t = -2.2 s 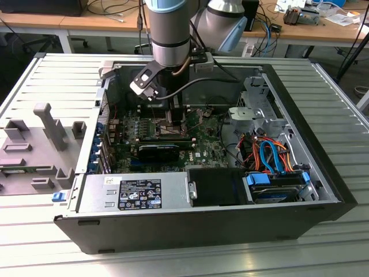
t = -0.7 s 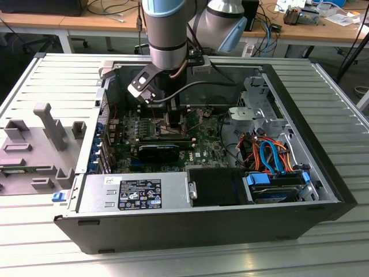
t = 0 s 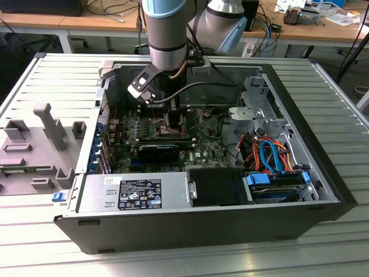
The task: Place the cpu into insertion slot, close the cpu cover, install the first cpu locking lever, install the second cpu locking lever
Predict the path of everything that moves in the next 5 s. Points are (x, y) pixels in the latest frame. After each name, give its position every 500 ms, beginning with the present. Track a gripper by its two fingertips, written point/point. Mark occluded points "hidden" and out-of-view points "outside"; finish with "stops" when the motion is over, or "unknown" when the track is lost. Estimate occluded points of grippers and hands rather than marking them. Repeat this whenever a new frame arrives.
gripper: (174, 127)/(172, 116) (174, 128)/(172, 116) (174, 128)/(172, 116) (174, 129)/(172, 117) (174, 129)/(172, 117) (173, 129)/(172, 118) (173, 130)/(171, 119) (172, 131)/(171, 119) (171, 133)/(170, 121) stops

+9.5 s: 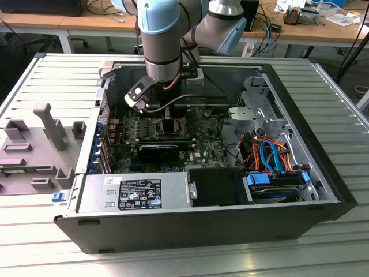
gripper: (170, 135)/(169, 122) (170, 136)/(169, 123) (170, 133)/(169, 120) (170, 131)/(169, 118) (171, 127)/(170, 122) (171, 125)/(171, 125) (169, 125)/(169, 124) (170, 119)/(170, 119) stops

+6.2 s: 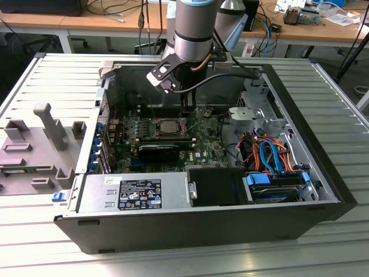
metal CPU socket cover: (193, 119) (193, 119) (193, 119) (193, 119) (193, 119) (191, 118) (189, 118) (187, 117) (185, 117) stops
gripper: (185, 117)/(185, 117) (189, 115)/(189, 115) (194, 113)/(193, 113) (200, 112)/(200, 112) (207, 113)/(207, 112) (206, 116)/(206, 115) (200, 116)/(200, 116) (196, 116)/(196, 116) (191, 116)/(191, 116) stops

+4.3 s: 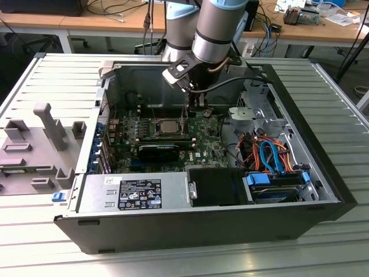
metal CPU socket cover: (184, 117) (183, 117) (182, 117) (180, 117) (177, 119) (174, 122) (171, 124) stops
gripper: (190, 116)/(190, 116) (189, 116)/(189, 116) (188, 116)/(188, 116) (187, 117)/(187, 116) (186, 118)/(186, 117) (177, 119)/(177, 119) (171, 121)/(171, 121) (171, 122)/(171, 121) (174, 122)/(174, 122) (170, 123)/(170, 123) (165, 126)/(165, 126)

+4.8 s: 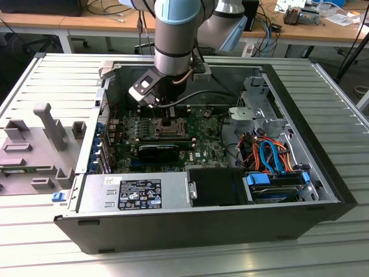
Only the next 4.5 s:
gripper: (166, 125)/(166, 125) (164, 128)/(164, 127) (163, 129)/(163, 128) (163, 128)/(163, 128) (164, 128)/(164, 128) (168, 128)/(168, 128) (173, 128)/(173, 127) (177, 127)/(177, 126) (177, 123)/(177, 123) (175, 123)/(175, 123)

